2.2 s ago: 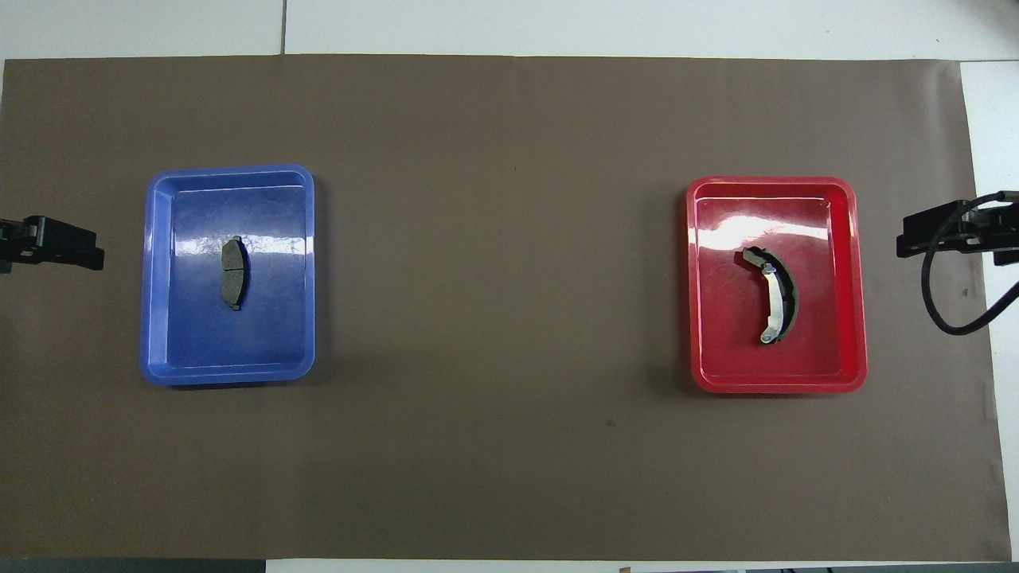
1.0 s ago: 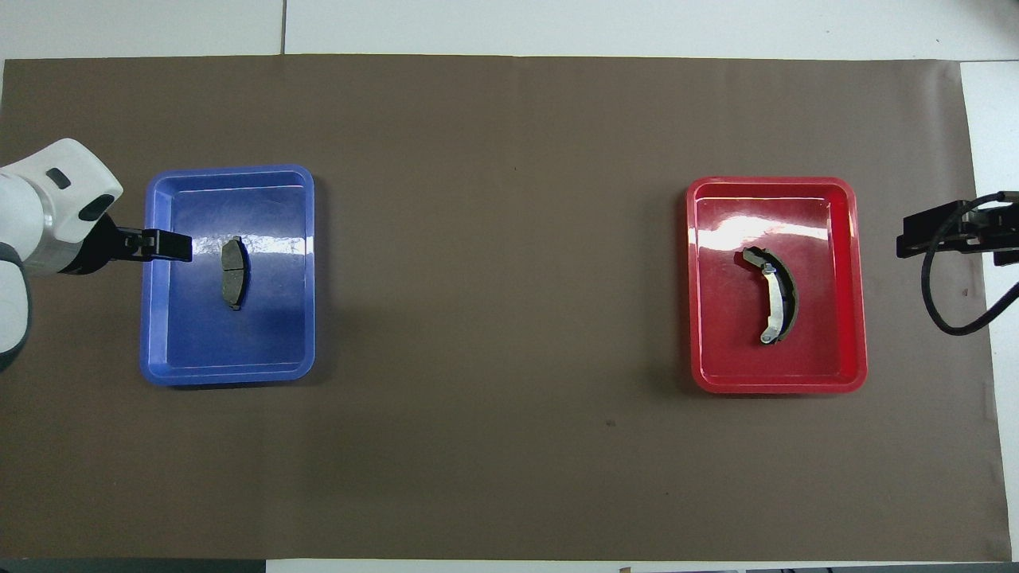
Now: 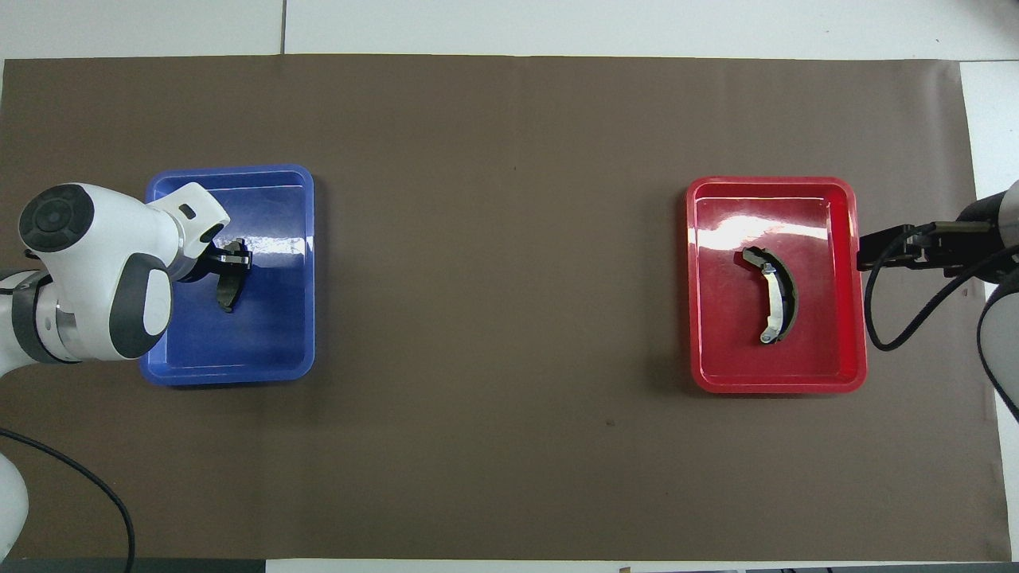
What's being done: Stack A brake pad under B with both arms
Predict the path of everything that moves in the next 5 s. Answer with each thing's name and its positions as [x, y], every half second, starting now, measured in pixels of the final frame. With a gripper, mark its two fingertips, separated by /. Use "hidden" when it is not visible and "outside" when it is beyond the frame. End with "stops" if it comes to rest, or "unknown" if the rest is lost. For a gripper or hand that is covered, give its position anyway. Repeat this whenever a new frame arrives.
small dark flat brake pad: [232, 275] [260, 271] [419, 272] [482, 273] [494, 274] [494, 274] [494, 274] [494, 274] hidden hidden hidden
curved silver and black brake shoe: [774, 293] [774, 293] [774, 293] [774, 293] [773, 293] [745, 279] [662, 262] [564, 266] hidden hidden hidden
robot's left gripper: [242, 265]/[219, 265] [273, 255]/[249, 256] [428, 255]/[405, 258] [505, 256]/[476, 260] [465, 248]/[411, 252] [299, 253]/[236, 253] [150, 235]/[75, 236] [91, 234]/[9, 234] [94, 243]/[12, 243] [90, 255]/[7, 255] [90, 256]/[8, 256]
robot's right gripper: [943, 267]/[861, 262] [862, 271]/[796, 275] [819, 278]/[761, 285] [805, 289]/[751, 296] [789, 291]/[761, 296] [783, 285]/[757, 287] [687, 259]/[659, 260] [574, 263]/[547, 265] [542, 275]/[517, 279] [518, 275]/[493, 280] [520, 272]/[496, 275]

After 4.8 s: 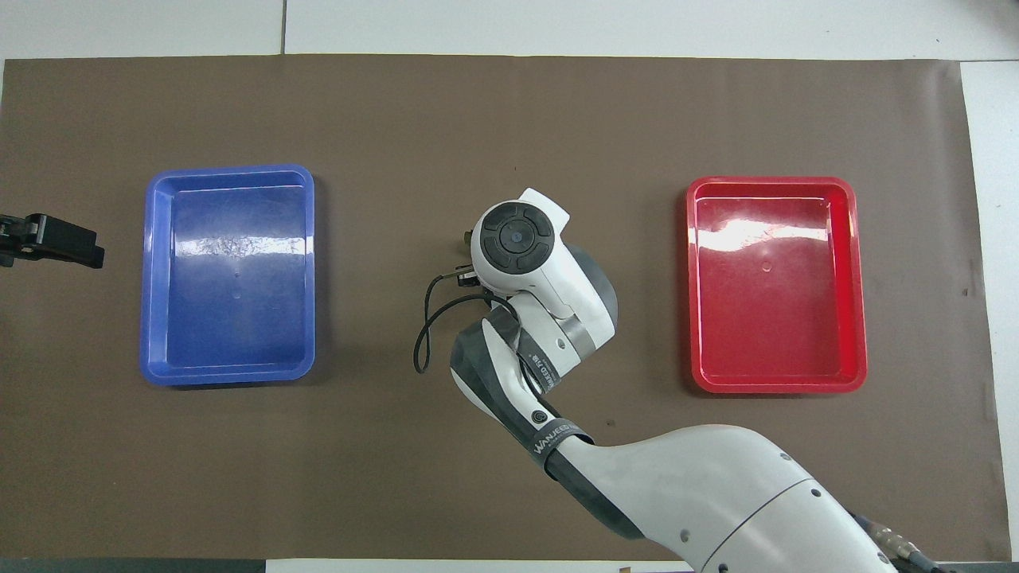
robot's right gripper: [517, 272]/[492, 276] [522, 272]/[497, 275] [527, 271]/[494, 275] [551, 252]/[495, 255] [714, 192]/[646, 182] [883, 200]/[803, 187] [964, 243]/[876, 227] [978, 249]/[887, 240] [993, 236]/[899, 233] stops

